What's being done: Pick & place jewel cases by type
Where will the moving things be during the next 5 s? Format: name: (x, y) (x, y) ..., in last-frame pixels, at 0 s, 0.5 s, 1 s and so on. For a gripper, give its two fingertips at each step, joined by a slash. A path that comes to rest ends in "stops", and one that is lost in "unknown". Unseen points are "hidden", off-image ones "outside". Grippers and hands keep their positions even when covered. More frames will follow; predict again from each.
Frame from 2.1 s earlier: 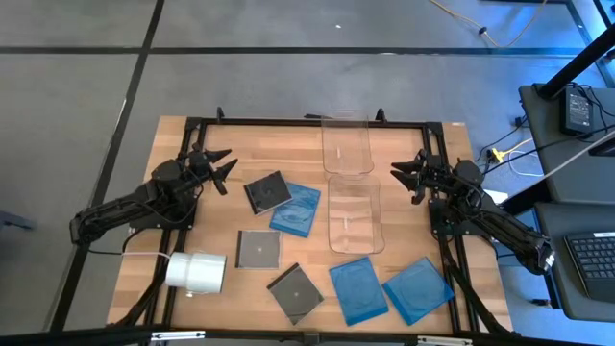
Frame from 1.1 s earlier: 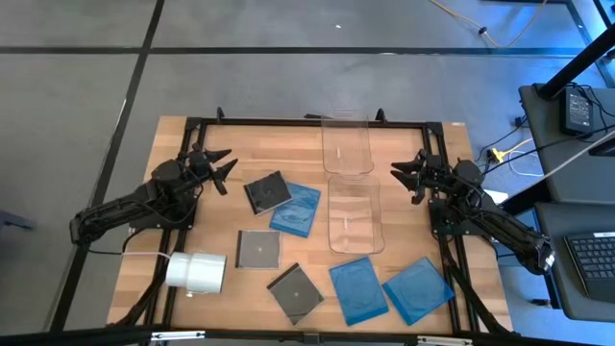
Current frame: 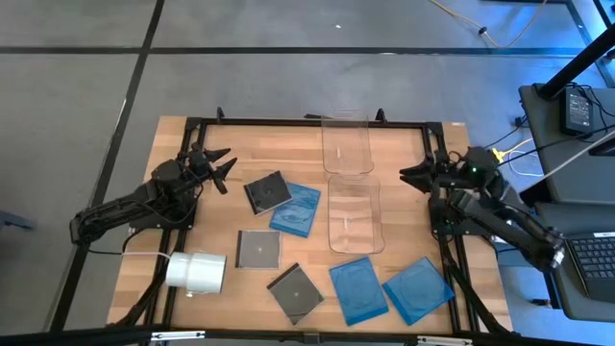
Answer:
robot's left gripper: (232, 151)/(238, 159) (232, 151)/(238, 159) (232, 151)/(238, 159) (232, 151)/(238, 159) (232, 151)/(238, 159) (232, 151)/(238, 159) (232, 151)/(238, 158) (232, 150)/(237, 157) (244, 176)/(242, 188) (291, 196)/(289, 208) (326, 235)/(321, 248)
robot's right gripper: (399, 178)/(399, 172) (407, 205)/(411, 204) (411, 221)/(413, 219) (407, 224)/(411, 222) (405, 223)/(407, 220) (405, 224)/(409, 217) (407, 222)/(413, 214) (411, 221)/(417, 211) (404, 234)/(411, 224) (403, 242)/(409, 231) (406, 246)/(412, 234)

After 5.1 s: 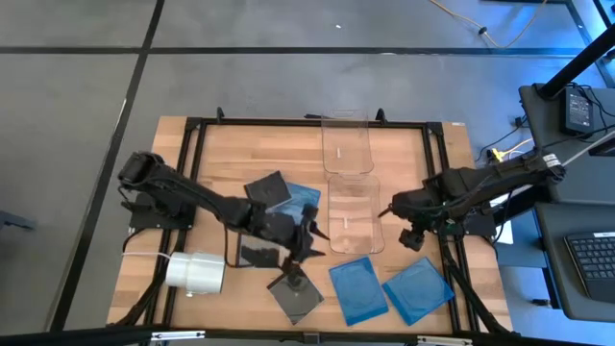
blue disc case: (418, 291) (418, 291) (418, 291) (418, 291) (418, 291) (414, 294) (403, 300) (396, 301) (395, 297) (397, 289) (397, 289)
blue disc case: (358, 290) (358, 290) (359, 290) (359, 291) (360, 292) (359, 293) (348, 295) (338, 297) stops
robot's left gripper: (330, 241)/(326, 253) (350, 273)/(344, 285) (377, 300)/(372, 312) (389, 292)/(385, 303) (390, 281)/(388, 293) (386, 295)/(383, 306) (383, 289)/(380, 300) (380, 284)/(377, 296) (379, 274)/(378, 286) (379, 269)/(379, 280) (377, 268)/(378, 280)
robot's right gripper: (407, 248)/(414, 236) (417, 262)/(426, 250) (416, 266)/(427, 254) (420, 265)/(431, 253) (420, 266)/(432, 256) (421, 275)/(432, 264) (398, 282)/(408, 274) (402, 286)/(412, 276) (409, 288)/(418, 277) (412, 287)/(419, 274) (415, 284)/(421, 270)

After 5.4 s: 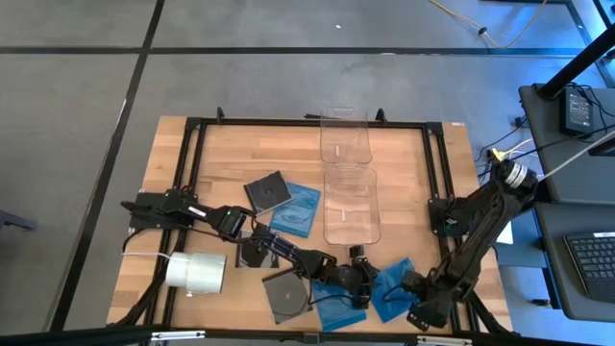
blue disc case: (338, 297) (338, 297) (338, 297) (335, 297) (329, 296) (327, 294) (325, 288) (324, 285) (323, 282) (321, 279) (320, 276)
robot's left gripper: (377, 268)/(378, 279) (377, 276)/(378, 287) (375, 289)/(376, 300) (373, 306)/(372, 318) (376, 304)/(374, 315) (378, 302)/(375, 314) (379, 294)/(375, 304) (378, 296)/(374, 306) (379, 288)/(373, 296) (375, 292)/(369, 300) (373, 284)/(368, 293)
robot's right gripper: (416, 316)/(423, 302) (422, 313)/(430, 299) (421, 300)/(428, 285) (417, 292)/(424, 278) (416, 283)/(426, 269) (411, 288)/(424, 275) (414, 287)/(427, 275) (409, 275)/(419, 265) (404, 272)/(412, 265) (404, 274)/(412, 268) (399, 276)/(407, 271)

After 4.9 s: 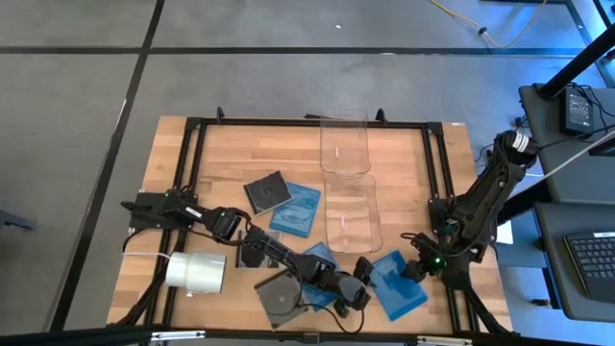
blue disc case: (395, 285) (394, 286) (392, 287) (392, 287) (392, 289) (391, 289) (390, 293) (389, 294) stops
robot's right gripper: (400, 276)/(408, 271) (397, 280)/(406, 274) (396, 277)/(404, 270) (398, 273)/(407, 267) (394, 278)/(401, 272) (393, 279)/(399, 271) (392, 281)/(399, 275) (389, 280)/(395, 273) (389, 282)/(396, 276) stops

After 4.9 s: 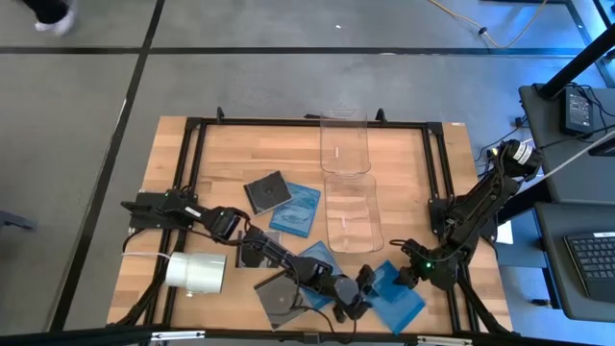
blue disc case: (392, 298) (387, 302) (388, 302) (394, 307) (396, 311) (400, 305) (378, 256) (336, 185) (354, 174) (344, 176) (340, 180)
robot's left gripper: (383, 287)/(376, 295) (389, 271)/(385, 279) (384, 273)/(381, 278) (380, 279)/(379, 281) (380, 289)/(379, 290) (388, 279)/(388, 281) (349, 232)/(349, 234) (307, 176)/(307, 178) (327, 168)/(327, 171) (320, 174)/(320, 176) (318, 179)/(318, 181)
robot's right gripper: (391, 284)/(399, 278) (389, 290)/(395, 285) (389, 288)/(395, 283) (387, 283)/(393, 277) (383, 274)/(386, 264) (388, 259)/(392, 245) (393, 210)/(400, 196) (396, 184)/(408, 168) (390, 187)/(402, 172) (375, 195)/(385, 178) (358, 199)/(363, 182)

